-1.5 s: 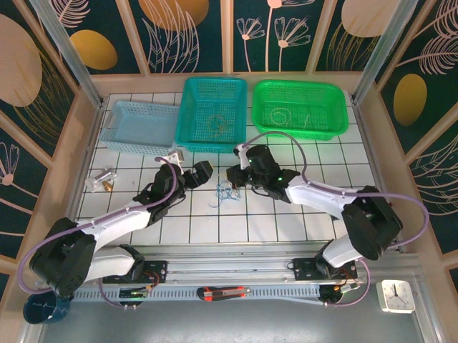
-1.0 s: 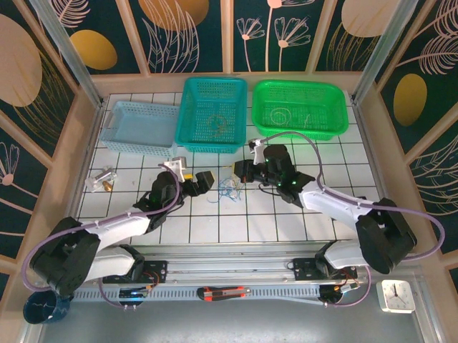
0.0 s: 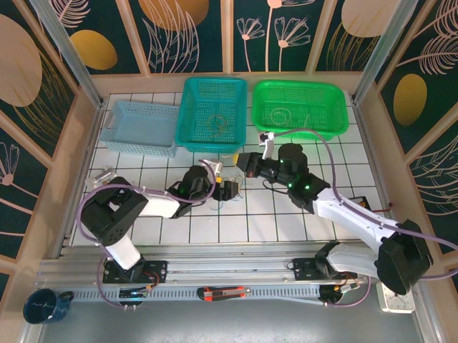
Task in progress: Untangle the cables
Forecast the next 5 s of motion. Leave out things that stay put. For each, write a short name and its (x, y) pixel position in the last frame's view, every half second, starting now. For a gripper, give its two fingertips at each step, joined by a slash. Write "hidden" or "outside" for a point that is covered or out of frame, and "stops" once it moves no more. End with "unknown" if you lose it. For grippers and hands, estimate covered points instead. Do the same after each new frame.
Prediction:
yellow cable: (230, 164) (230, 144) (231, 123) (223, 114) (217, 115) (218, 124) stops
robot's left gripper: (222, 180)/(238, 185) (223, 186)/(235, 190) (217, 179)/(235, 184) (197, 173)/(218, 172) (176, 156)/(197, 149) (180, 157)/(200, 150) (186, 162)/(206, 157) (192, 171)/(211, 165) stops
robot's right gripper: (234, 157)/(234, 157) (237, 135)/(237, 135) (240, 113)/(240, 113) (226, 102)/(226, 102) (213, 93)/(219, 95) (221, 97)/(227, 99) (240, 123)/(247, 123) (228, 189)/(237, 188) (221, 201)/(229, 199) (218, 197)/(228, 195) (224, 194)/(224, 194)

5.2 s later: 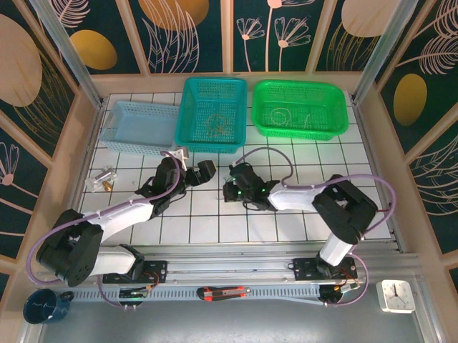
blue cable: (230, 191) (235, 186) (240, 182) (240, 182) (241, 183) (241, 183) (241, 183) (241, 183) (240, 183) (239, 180) (239, 177)
robot's left gripper: (194, 170)/(212, 164) (208, 168)/(219, 164) (222, 179)/(231, 176) (227, 178)/(232, 176) (229, 178)/(231, 177) (226, 178)/(231, 177) (229, 180)/(232, 179) (232, 176)/(232, 176) (234, 161)/(234, 161) (236, 155)/(236, 155) (236, 153)/(236, 153)
robot's right gripper: (226, 190)/(226, 190) (237, 178)/(237, 178) (236, 176)/(236, 176) (236, 176)/(236, 176) (237, 178)/(237, 178) (238, 178)/(238, 178) (238, 177)/(238, 177) (239, 178)/(241, 179) (247, 170)/(255, 171) (243, 173)/(253, 171) (233, 167)/(244, 164)

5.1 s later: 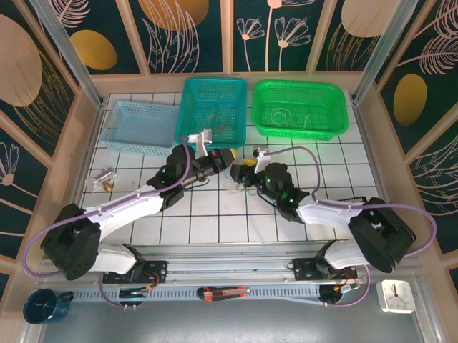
blue cable: (239, 177) (243, 165) (249, 152) (240, 131) (233, 107) (220, 94) (188, 87) (161, 105) (158, 123) (161, 127) (162, 130)
yellow cable: (236, 184) (240, 182) (242, 180) stops
blue cable: (244, 186) (247, 183) (253, 181) (254, 180) (255, 179) (255, 180) stops
white cable: (239, 186) (240, 183) (243, 182) stops
robot's left gripper: (236, 152)/(236, 152) (238, 139)/(238, 139) (240, 109)/(240, 109) (224, 76)/(224, 76) (213, 56)/(213, 56) (209, 43)/(209, 43) (170, 33)/(170, 33) (134, 52)/(134, 52) (139, 86)/(139, 86) (126, 99)/(145, 88) (130, 94)/(148, 82)
robot's right gripper: (232, 164)/(244, 161) (237, 162)/(241, 162) (248, 178)/(252, 179) (251, 183)/(257, 184) (252, 183)/(258, 184) (251, 180)/(261, 181) (255, 171)/(268, 172) (261, 168)/(275, 170) (263, 170)/(278, 172) (267, 171)/(281, 173) (268, 171)/(282, 174)

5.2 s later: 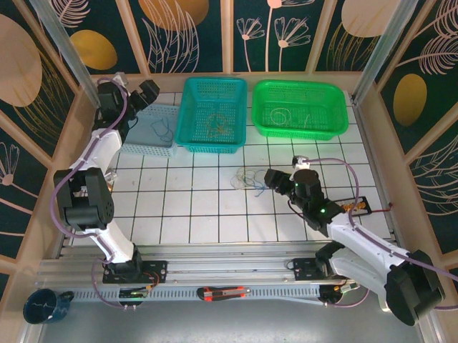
robot's left gripper: (138, 98)/(153, 86) (152, 136)/(165, 128) (154, 147)/(162, 143) (159, 149)/(166, 146) (160, 145)/(165, 142) (162, 141)/(162, 141) (150, 120)/(150, 120) (133, 134)/(143, 129) (125, 120)/(147, 110) (159, 129)/(179, 121) (187, 156)/(204, 148)
robot's right gripper: (269, 171)/(283, 174) (266, 175)/(279, 178) (265, 175)/(279, 178) (265, 174)/(278, 177) (265, 174)/(278, 177) (265, 173)/(278, 176) (266, 172)/(279, 175) (266, 172)/(279, 176) (267, 172)/(280, 176) (266, 170)/(279, 173) (250, 165)/(261, 166)

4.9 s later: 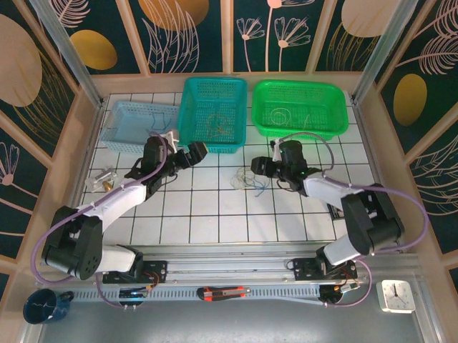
yellow cable: (243, 179) (240, 181) (239, 180) (238, 180) (240, 176) (243, 172) (244, 172) (244, 172) (244, 171) (243, 170) (245, 162)
blue cable: (255, 183) (253, 186) (249, 187) (246, 187) (242, 186) (239, 188) (241, 184) stops
white cable: (245, 179) (242, 183) (240, 184) (238, 184) (240, 186) (245, 191) stops
robot's left gripper: (187, 155)/(204, 147) (187, 154)/(204, 145) (189, 154)/(205, 145) (191, 151)/(206, 142) (197, 154)/(213, 147) (208, 158)/(223, 154) (213, 158)/(227, 157) (227, 164)/(236, 165) (234, 168)/(241, 169) (237, 170)/(239, 170) (244, 156)/(244, 156)
robot's right gripper: (253, 164)/(265, 165) (239, 174)/(249, 173) (241, 177)/(247, 176) (245, 170)/(246, 170) (246, 163)/(246, 163) (251, 159)/(251, 159) (251, 163)/(251, 163) (250, 163)/(250, 163) (251, 160)/(251, 160) (250, 161)/(250, 161) (247, 162)/(254, 162)

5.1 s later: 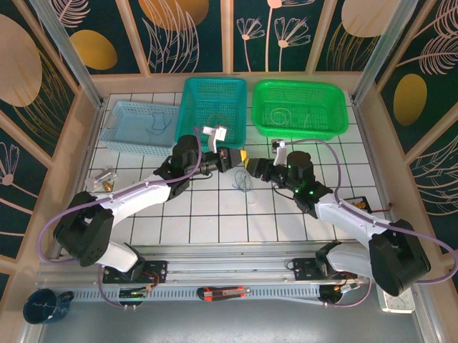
yellow cable: (245, 160) (253, 139) (244, 108) (216, 97) (213, 115) (213, 118) (213, 121) stops
blue cable: (243, 182) (245, 183) (251, 181) (252, 181) (253, 181) (254, 181) (255, 181) (257, 181) (259, 180) stops
robot's left gripper: (246, 153)/(246, 153) (253, 139)/(253, 139) (240, 112)/(240, 112) (210, 96)/(210, 96) (197, 94)/(217, 92) (195, 102)/(215, 100) (200, 151)/(216, 146) (214, 162)/(230, 159) (226, 178)/(243, 180) (223, 174)/(243, 176) (208, 157)/(229, 157)
robot's right gripper: (246, 161)/(254, 161) (245, 165)/(251, 166) (247, 172)/(254, 173) (253, 162)/(262, 163) (259, 167)/(269, 169) (253, 166)/(264, 167) (248, 173)/(253, 173) (263, 177)/(263, 177) (265, 174)/(269, 175) (253, 183)/(261, 183) (251, 195)/(259, 195)

